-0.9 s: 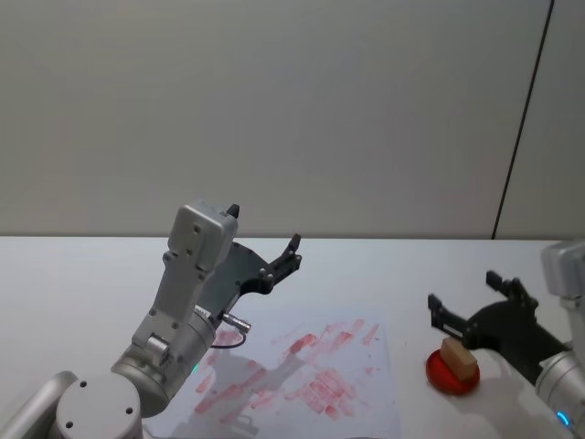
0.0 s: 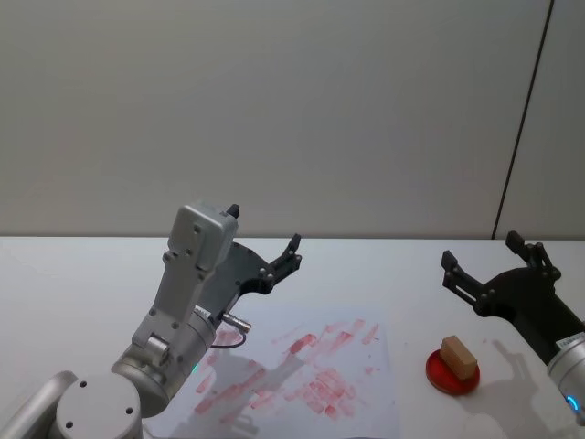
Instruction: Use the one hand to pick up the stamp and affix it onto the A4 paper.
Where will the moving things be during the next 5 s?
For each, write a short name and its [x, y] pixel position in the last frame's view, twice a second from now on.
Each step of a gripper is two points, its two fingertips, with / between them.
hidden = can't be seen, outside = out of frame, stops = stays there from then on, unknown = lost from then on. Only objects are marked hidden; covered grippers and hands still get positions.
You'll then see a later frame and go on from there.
wooden block stamp: [459, 358] [459, 358] [459, 358] [459, 358] [459, 358] [459, 358] [456, 358] [448, 360] [432, 342] [390, 319] [346, 333]
robot's right gripper: [442, 266]/[501, 247] [442, 266]/[501, 246] [451, 286]/[509, 266] [468, 343]/[523, 320] [449, 365]/[499, 339] [424, 374]/[471, 347] [417, 373]/[453, 352] [425, 368]/[440, 359] [419, 349]/[429, 343] [370, 314]/[380, 306] [326, 340]/[336, 333]

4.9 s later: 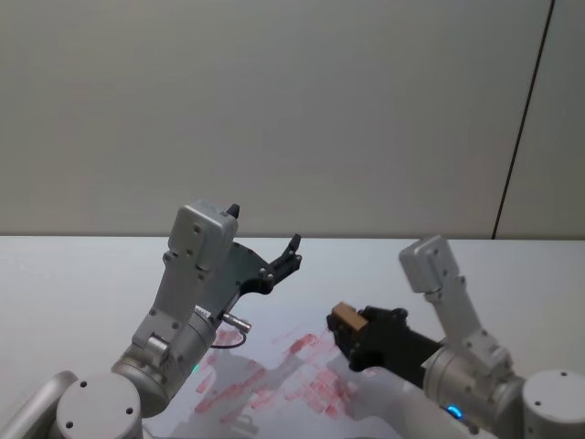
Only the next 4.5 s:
wooden block stamp: [349, 325] [332, 368] [323, 388] [321, 367] [357, 322] [417, 301] [463, 322] [469, 344] [463, 363] [462, 364]
white paper with red marks: [280, 370] [278, 372] [275, 376] [272, 366] stops
robot's right gripper: [332, 330]/[341, 322] [316, 389]/[325, 381] [312, 409]/[321, 401] [306, 388]/[316, 380] [335, 308]/[346, 303] [403, 304]/[413, 298] [444, 327]/[455, 321] [449, 349]/[460, 343] [439, 363]/[461, 350] [428, 373]/[471, 348]

